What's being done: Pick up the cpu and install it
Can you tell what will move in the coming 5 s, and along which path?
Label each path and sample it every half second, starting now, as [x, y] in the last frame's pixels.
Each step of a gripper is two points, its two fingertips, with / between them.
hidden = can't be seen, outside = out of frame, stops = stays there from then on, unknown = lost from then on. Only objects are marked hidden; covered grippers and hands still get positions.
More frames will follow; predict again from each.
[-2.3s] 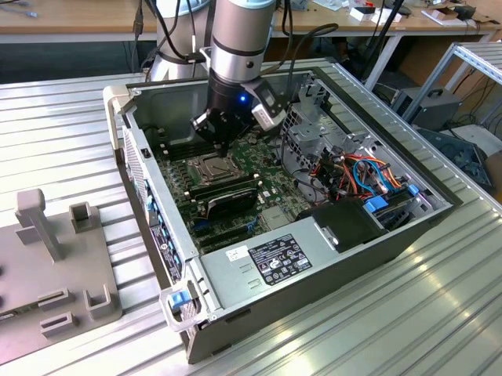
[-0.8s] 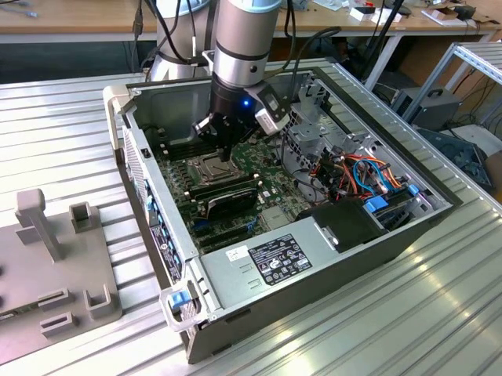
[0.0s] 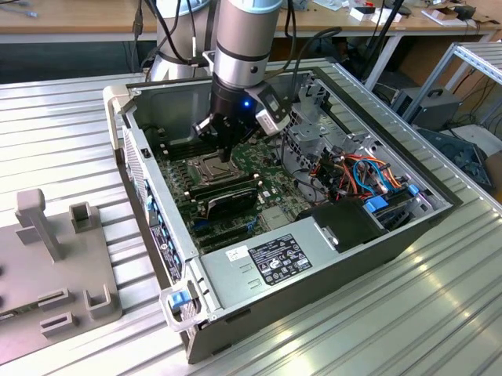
gripper: [225, 158]/[225, 158] [225, 158]/[225, 158] [226, 160]/[225, 160] [227, 162]/[226, 162] [226, 162]/[226, 162] [225, 163]/[225, 163] [224, 164]/[223, 164] [224, 164]/[223, 164] [223, 164]/[222, 164] [220, 165]/[220, 165] [219, 167]/[218, 167]

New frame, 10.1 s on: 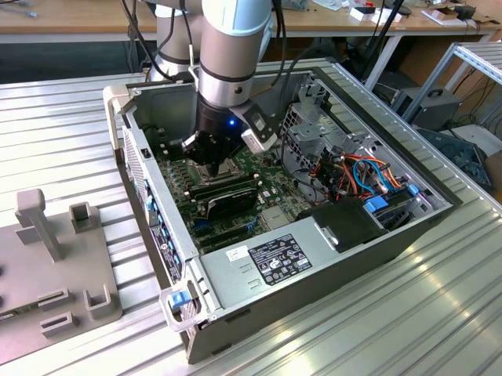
gripper: [213, 172]/[213, 172] [212, 173]/[212, 173] [209, 173]/[209, 173] [209, 173]/[208, 174] [208, 175]/[208, 175] [208, 176]/[207, 176] [207, 178]/[207, 178] stops

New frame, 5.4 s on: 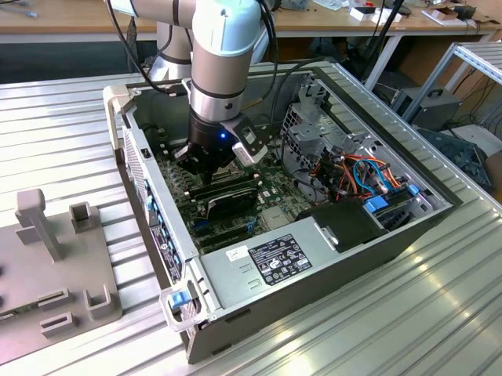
gripper: [206, 180]/[206, 180] [206, 180]/[206, 180] [206, 180]/[206, 180] [207, 178]/[206, 178] [207, 176]/[207, 176] [208, 172]/[207, 172] [208, 169]/[208, 169] [209, 166]/[209, 166] [209, 163]/[209, 163] [211, 157]/[210, 157] [215, 156]/[215, 156]

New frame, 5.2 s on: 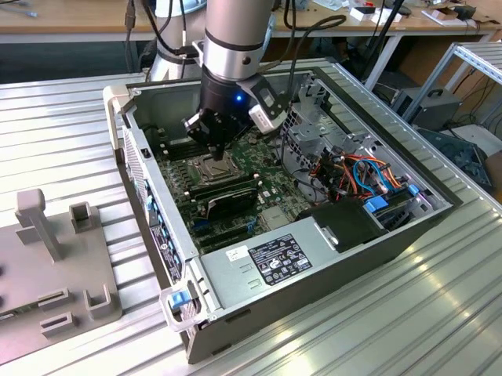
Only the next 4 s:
gripper: [217, 157]/[217, 157] [218, 162]/[218, 163] [218, 166]/[217, 166] [219, 166]/[218, 166] [221, 165]/[221, 165] [221, 165]/[220, 165] [218, 166]/[218, 166] [216, 166]/[216, 166] [215, 168]/[214, 169]

